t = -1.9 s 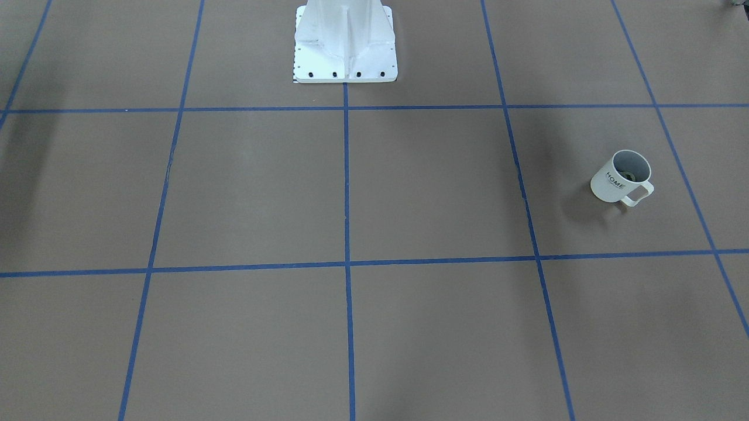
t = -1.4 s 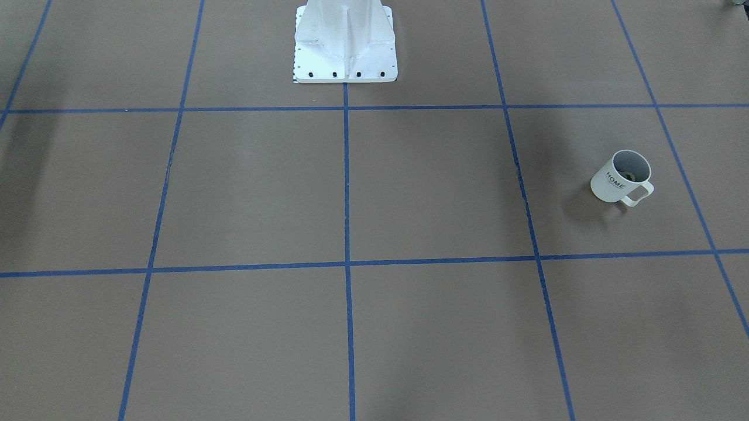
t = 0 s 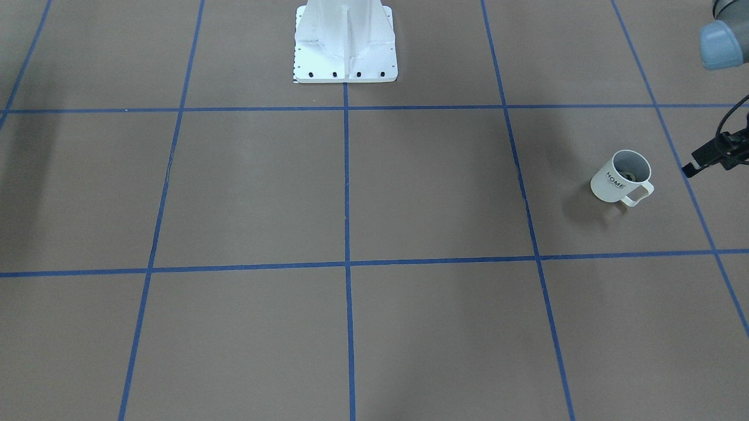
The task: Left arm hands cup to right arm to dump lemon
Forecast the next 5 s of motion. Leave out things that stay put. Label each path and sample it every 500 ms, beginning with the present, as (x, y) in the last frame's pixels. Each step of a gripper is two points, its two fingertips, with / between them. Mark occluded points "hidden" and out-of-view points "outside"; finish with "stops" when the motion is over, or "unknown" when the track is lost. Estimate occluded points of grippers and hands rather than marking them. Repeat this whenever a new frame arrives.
white HOME mug: (620, 178) (620, 178) (620, 178) (619, 178) (618, 179) (616, 181) (609, 191) (583, 213) (520, 232) (465, 248) (427, 256)
yellow-green lemon: (625, 178) (625, 178) (625, 178) (624, 178) (623, 179) (621, 181) (613, 191) (586, 213) (520, 233) (463, 249) (425, 257)
robot's left gripper: (719, 168)/(684, 174) (678, 163)/(644, 171) (671, 161)/(637, 170) (663, 163)/(630, 172) (649, 169)/(633, 173) (628, 167)/(627, 168) (633, 182)/(632, 182) (612, 201)/(611, 202) (553, 228)/(552, 229) (487, 235)/(486, 236) (450, 245)/(449, 246)
robot's right gripper: outside outside outside outside outside outside outside outside (75, 203)/(12, 234) (211, 182)/(163, 219) (284, 152)/(246, 190)

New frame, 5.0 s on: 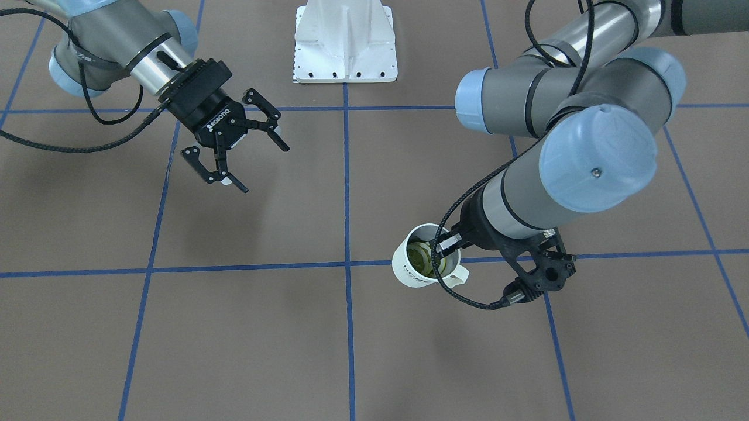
white HOME mug: (425, 256) (392, 235) (358, 213) (325, 192) (314, 181) (303, 170) (299, 165) (296, 160) stops
yellow-green lemon: (423, 257) (390, 236) (357, 214) (324, 193) (311, 182) (299, 171) (297, 167) (294, 163) stops
robot's left gripper: (448, 244)/(446, 245) (403, 218)/(401, 219) (367, 200)/(365, 201) (349, 180)/(347, 181) (329, 164)/(328, 165) (322, 159)/(321, 160) (321, 155)/(319, 156) (318, 148)/(316, 149) (318, 148)/(316, 149) (318, 148)/(316, 149) (335, 142)/(300, 154)
robot's right gripper: (287, 151)/(248, 190) (310, 145)/(272, 182) (314, 145)/(277, 181) (315, 149)/(277, 184) stops

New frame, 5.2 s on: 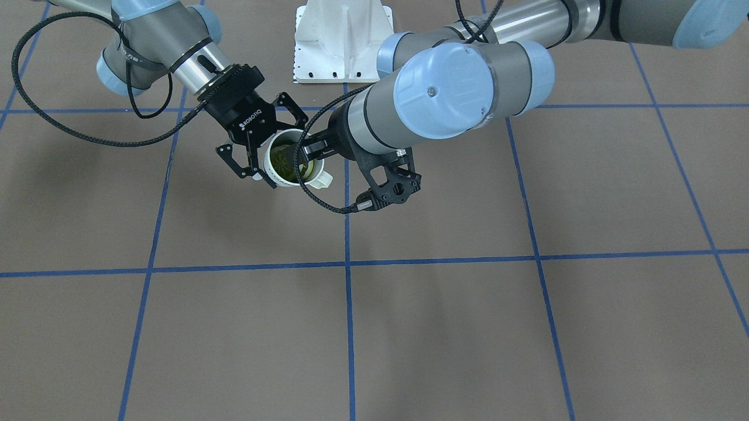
white HOME mug: (294, 159) (254, 179) hidden hidden hidden hidden hidden hidden hidden hidden hidden
yellow-green lemon: (291, 161) (252, 180) hidden hidden hidden hidden hidden hidden hidden hidden hidden
robot's left gripper: (341, 141)/(298, 156) (364, 150)/(316, 171) (386, 165)/(339, 187) (394, 169)/(346, 193) (394, 168)/(347, 192) (400, 173)/(353, 197) (403, 178)/(356, 202) (409, 181)/(362, 206) (411, 186)/(363, 211) (416, 193)/(368, 218) (423, 199)/(375, 224)
robot's right gripper: (312, 155)/(278, 186) (294, 166)/(258, 196) (177, 207)/(128, 228) (29, 203)/outside outside outside outside outside outside outside outside

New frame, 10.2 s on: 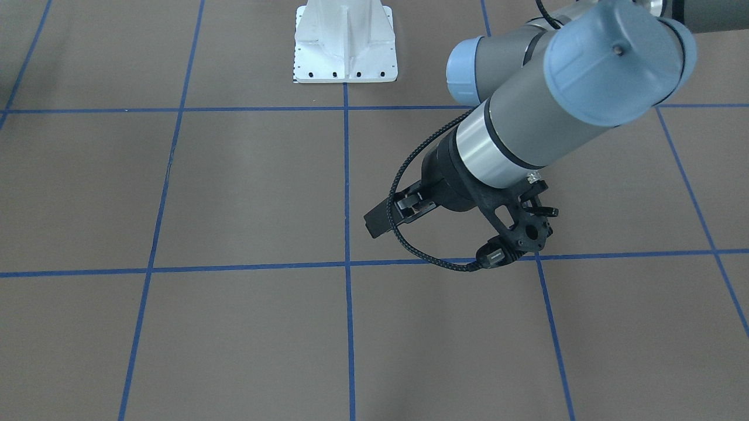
white HOME mug: hidden hidden hidden hidden hidden hidden hidden hidden (226, 194) (243, 185) (260, 175)
robot's left gripper: (422, 208)/(373, 231) (420, 213)/(370, 234) (424, 217)/(374, 237) (444, 225)/(391, 241) (470, 235)/(418, 251) (481, 240)/(427, 255) (474, 237)/(421, 251) (448, 227)/(395, 236) (420, 207)/(369, 213) (391, 199)/(342, 208) (370, 188)/(322, 195)
robot's right gripper: outside outside outside outside outside outside (96, 260)/(34, 282) (197, 218)/(143, 235) (244, 197)/(196, 210) (277, 184)/(231, 195) (285, 180)/(239, 188)

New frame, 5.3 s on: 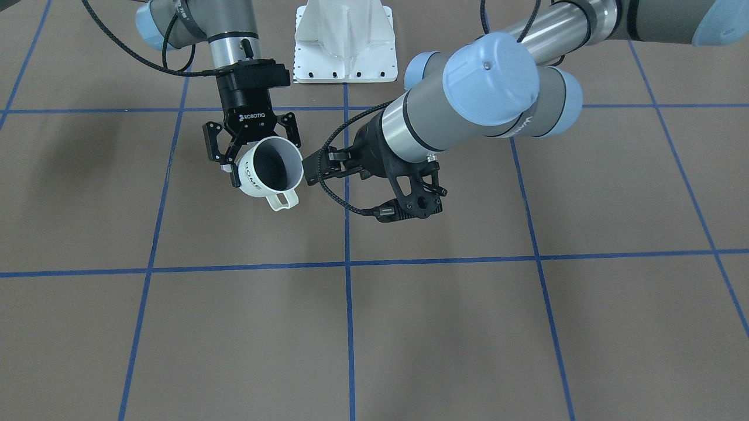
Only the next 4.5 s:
white HOME mug: (270, 170) (270, 170) (270, 170) (270, 170) (271, 169) (272, 168) (272, 169) (277, 176) (283, 184) (287, 189)
robot's left gripper: (359, 176)/(311, 180) (342, 163)/(293, 163) (330, 161)/(288, 160) (314, 164)/(279, 164) (306, 165)/(279, 165) (303, 168)/(286, 168) (298, 168)/(290, 168) (294, 165)/(292, 165) (301, 172)/(299, 172) (328, 197)/(326, 197)

